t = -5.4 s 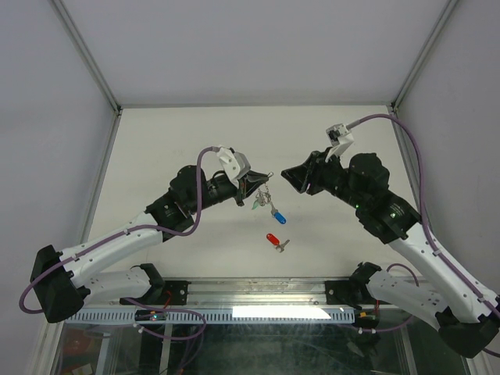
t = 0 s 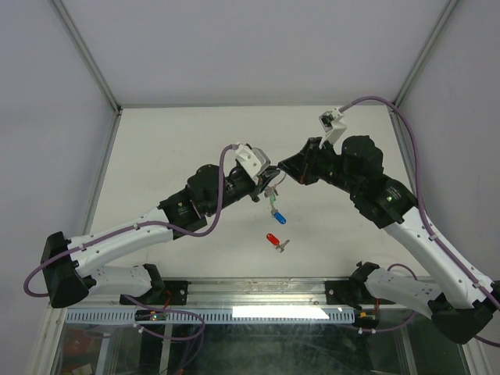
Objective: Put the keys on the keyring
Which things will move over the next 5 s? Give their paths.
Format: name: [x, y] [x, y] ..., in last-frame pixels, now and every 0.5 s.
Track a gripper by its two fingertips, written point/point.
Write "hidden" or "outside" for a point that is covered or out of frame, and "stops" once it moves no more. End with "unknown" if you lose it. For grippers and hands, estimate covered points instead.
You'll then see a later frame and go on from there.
metal keyring with green-tagged key: [273, 187] [272, 187] [271, 187] [270, 187] [269, 187] [267, 188] [266, 188] [265, 188] stops
robot's left gripper: [277, 168]/[278, 169] [270, 162]/[271, 163] [268, 165]/[269, 167] [272, 171]/[273, 172] [274, 173]/[275, 175] [271, 167]/[276, 176] [273, 168]/[278, 177] [276, 170]/[280, 177] [266, 166]/[270, 174] [265, 169]/[270, 177] [263, 165]/[268, 173]
robot's right gripper: [279, 164]/[280, 164] [285, 156]/[292, 154] [286, 165]/[293, 163] [277, 164]/[283, 163] [277, 164]/[277, 164] [278, 166]/[278, 166] [279, 166]/[279, 166] [279, 164]/[279, 164] [275, 158]/[275, 158] [268, 161]/[268, 161] [267, 162]/[267, 162]

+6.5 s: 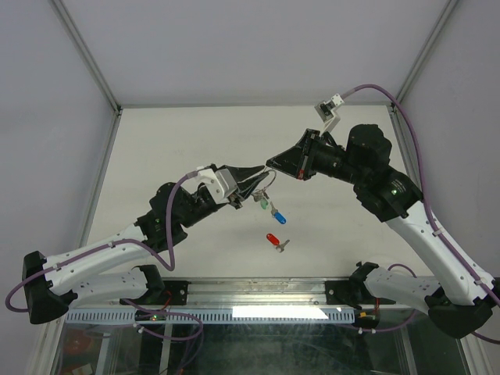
metal keyring with green-tagged key: [264, 188] [262, 188] [261, 188] [260, 188] [259, 209] [258, 219] stops
red-tagged key: [277, 242] [277, 242] [277, 242] [277, 242] [290, 252] [295, 256] stops
robot's left gripper: [265, 167]/[268, 171] [265, 169]/[266, 171] [264, 168]/[265, 170] [263, 168]/[264, 170] [261, 169]/[262, 170] [252, 166]/[254, 169] [229, 168]/[248, 179] [221, 160]/[243, 168] [230, 158]/[249, 168] stops
robot's right gripper: [268, 161]/[268, 161] [267, 162]/[267, 162] [267, 162]/[267, 162] [267, 162]/[267, 162] [275, 156]/[279, 155] [286, 176]/[295, 175] [279, 198]/[293, 196] [280, 225]/[293, 223] [269, 236]/[279, 234] [267, 233]/[270, 232] [275, 226]/[275, 226]

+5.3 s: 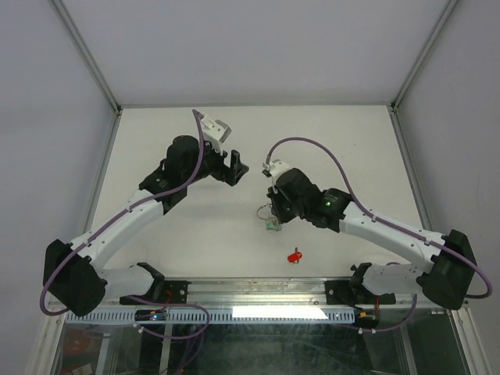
metal keyring with green-tagged key: [270, 216] [266, 206] [266, 206] [263, 217] [264, 219] [263, 219] [264, 218] [266, 216] [257, 207] [250, 209] [233, 198]
robot's left gripper: [228, 154]/[248, 167] [230, 150]/[249, 165] [241, 170]/[255, 195] [262, 200]/[266, 225] [266, 203]/[268, 219] [268, 211]/[268, 214] [269, 209]/[269, 211] [270, 205]/[271, 206] [262, 195]/[263, 196] [255, 194]/[256, 195] [237, 184]/[238, 185]
robot's right gripper: [273, 210]/[273, 210] [276, 201]/[276, 201] [277, 202]/[277, 202] [274, 213]/[274, 213] [271, 217]/[271, 217] [270, 218]/[270, 218] [273, 207]/[276, 204] [288, 199]/[293, 193] [286, 187]/[292, 181] [284, 187]/[290, 182] [292, 229]/[300, 227]

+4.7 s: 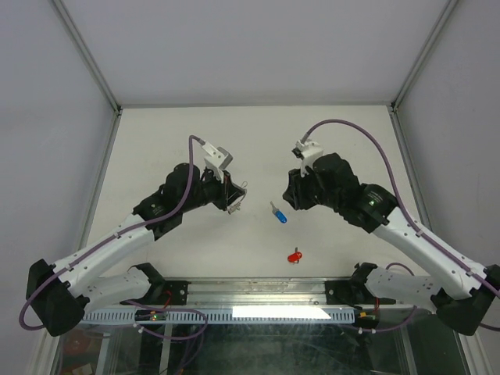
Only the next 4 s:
robot's right gripper: [284, 195]/[291, 192] [299, 253]/[307, 252] [283, 257]/[292, 253] [288, 261]/[293, 257] [288, 264]/[292, 260] [291, 264]/[295, 261] [290, 258]/[290, 258] [282, 239]/[282, 239] [280, 227]/[280, 227]

